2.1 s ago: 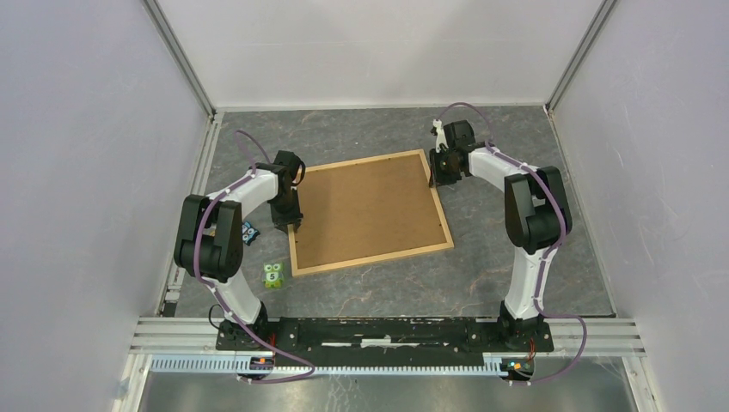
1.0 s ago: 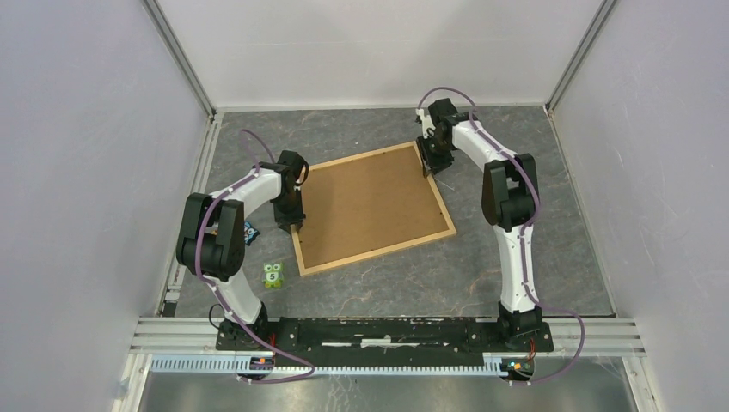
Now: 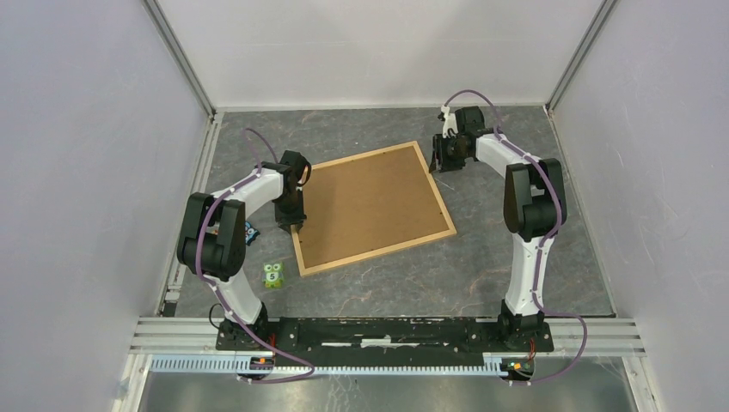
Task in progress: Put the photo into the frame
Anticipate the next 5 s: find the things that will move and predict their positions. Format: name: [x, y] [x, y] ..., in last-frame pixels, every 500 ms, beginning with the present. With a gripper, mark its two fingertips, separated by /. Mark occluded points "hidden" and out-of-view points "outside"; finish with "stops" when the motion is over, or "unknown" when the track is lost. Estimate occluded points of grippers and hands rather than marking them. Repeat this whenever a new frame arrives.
wooden picture frame: [366, 207] [366, 207] [366, 207] [366, 208] [370, 213] [378, 223] stops
robot's right gripper: [431, 170]/[438, 170] [429, 172]/[435, 172] [426, 173]/[432, 173] [427, 173]/[433, 172] [435, 187]/[438, 187] [446, 211]/[456, 210] [453, 206]/[456, 206] stops

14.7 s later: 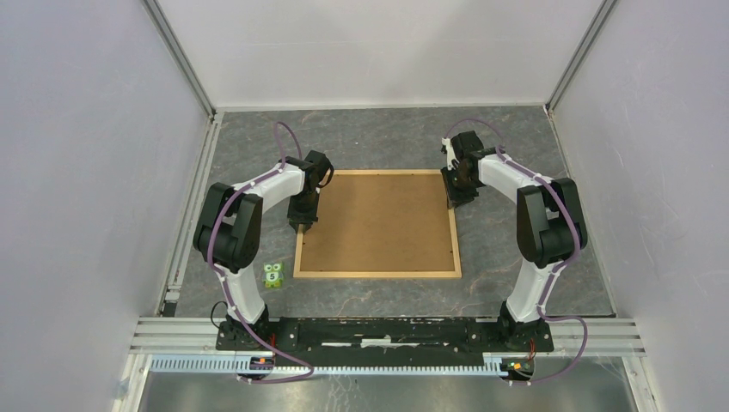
wooden picture frame: [378, 223] [378, 223] [378, 223] [378, 223] [378, 223] [379, 223] [381, 224] [401, 195] [402, 193] [395, 206] [392, 211]
robot's left gripper: [301, 232]/[305, 233] [301, 232]/[305, 233] [301, 232]/[305, 233] [301, 232]/[305, 233] [301, 232]/[305, 233] [301, 232]/[305, 233] [306, 222]/[309, 222] [309, 215]/[339, 209] [354, 246]/[380, 236] [334, 227]/[353, 221] [327, 228]/[334, 227]
robot's right gripper: [451, 206]/[455, 205] [451, 206]/[455, 205] [450, 208]/[454, 207] [448, 209]/[452, 209] [441, 206]/[451, 205] [445, 205]/[456, 205] [437, 230]/[455, 229] [446, 179]/[474, 176] [445, 172]/[468, 173] [441, 228]/[459, 230] [458, 217]/[466, 216]

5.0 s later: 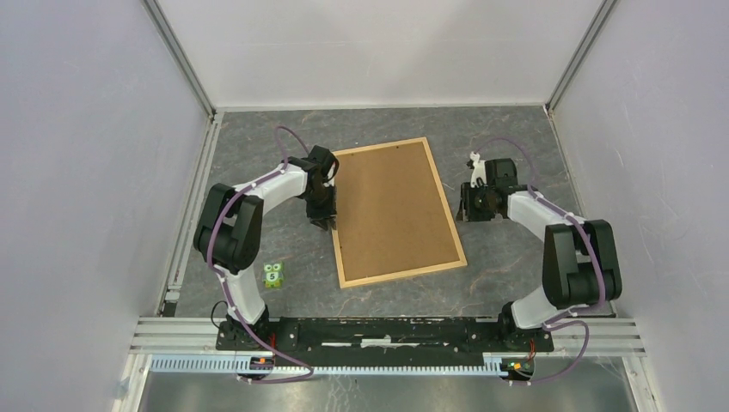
robot's right gripper: [456, 218]/[464, 218] [450, 224]/[455, 223] [452, 227]/[456, 226] [452, 227]/[456, 227] [450, 229]/[455, 228] [447, 215]/[459, 215] [447, 197]/[452, 197] stops

